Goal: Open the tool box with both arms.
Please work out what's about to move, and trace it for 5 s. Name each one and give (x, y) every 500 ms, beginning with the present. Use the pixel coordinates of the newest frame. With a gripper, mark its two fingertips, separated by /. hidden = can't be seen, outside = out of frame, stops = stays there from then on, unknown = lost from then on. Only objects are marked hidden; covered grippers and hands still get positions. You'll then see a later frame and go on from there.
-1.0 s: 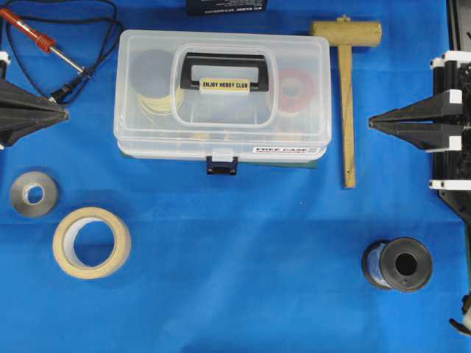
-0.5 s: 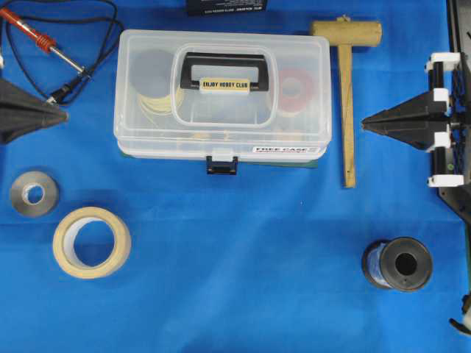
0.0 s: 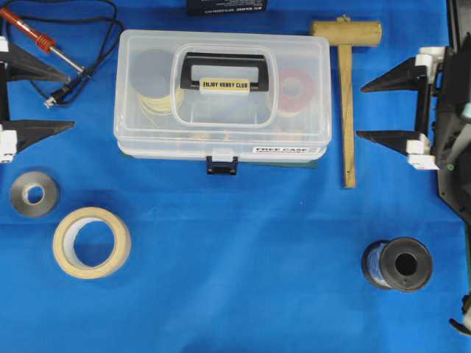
clear plastic tool box lid: (222, 90) (222, 90) (222, 90) (222, 90) (222, 89) (224, 83) (224, 78) (224, 65) (224, 49) (225, 31) (225, 14)
robot's left gripper: (63, 75)/(67, 129) (84, 77)/(91, 127) (106, 76)/(114, 126) (111, 82)/(118, 132) (112, 80)/(118, 130) (107, 62)/(113, 117) (100, 45)/(109, 100) (92, 27)/(105, 84) outside/(101, 53) outside/(103, 32) outside/(107, 11)
robot's right gripper: (362, 136)/(369, 84) (347, 131)/(357, 84) (326, 118)/(337, 71) (326, 128)/(334, 80) (327, 128)/(335, 79) (334, 120)/(343, 68) (336, 113)/(347, 61) (344, 91)/(358, 39) (342, 65)/(361, 16) (344, 38)/outside (340, 10)/outside

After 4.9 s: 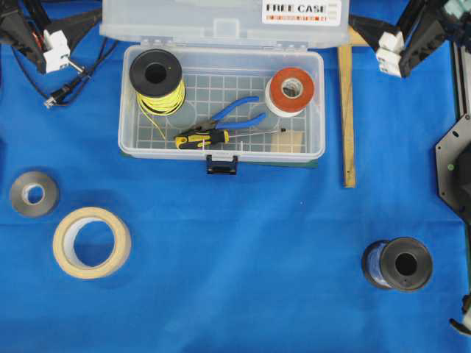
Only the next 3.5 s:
clear plastic tool box lid: (225, 15) (226, 9) (226, 5) stops
robot's left gripper: outside/(106, 15) outside outside outside/(83, 4) (79, 5)/(98, 56) (98, 70)/(102, 128) (69, 80)/(71, 138) (57, 94)/(59, 147)
robot's right gripper: (342, 16)/outside outside outside outside (352, 44)/(377, 1) (335, 141)/(340, 87) (368, 144)/(372, 89) (380, 155)/(385, 106)

